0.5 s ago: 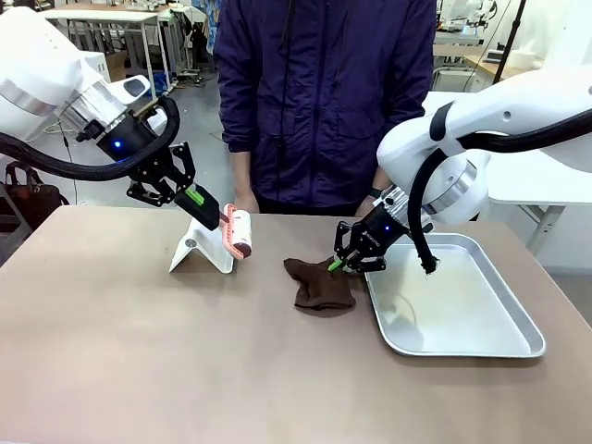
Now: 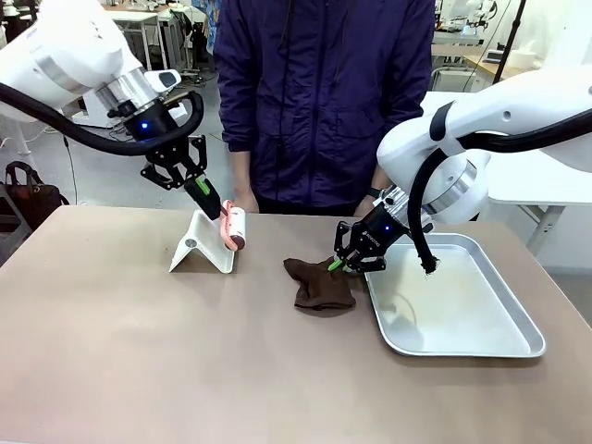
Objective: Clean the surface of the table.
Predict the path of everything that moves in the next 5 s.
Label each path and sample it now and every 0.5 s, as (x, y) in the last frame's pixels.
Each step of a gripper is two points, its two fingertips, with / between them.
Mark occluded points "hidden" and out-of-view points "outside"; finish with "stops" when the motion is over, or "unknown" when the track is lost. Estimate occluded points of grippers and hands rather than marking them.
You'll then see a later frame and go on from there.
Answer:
pink lint roller with black handle: (217, 214) (217, 222) (216, 230) (216, 232) (211, 231) stops
robot's left gripper: (209, 196)/(200, 201) (208, 206)/(199, 210) (209, 213)/(200, 216) (208, 213)/(198, 217) (207, 214)/(185, 221) (213, 204)/(174, 217) (202, 190)/(162, 208) (94, 181)/(74, 225) (61, 212)/(61, 260) (83, 210)/(83, 255) (77, 213)/(78, 258)
robot's right gripper: (333, 274)/(330, 272) (333, 274)/(330, 272) (333, 274)/(330, 272) (334, 275)/(329, 271) (339, 280)/(325, 266) (351, 283)/(323, 256) (364, 266)/(339, 233) (422, 267)/(407, 225) (438, 263)/(436, 216) stops

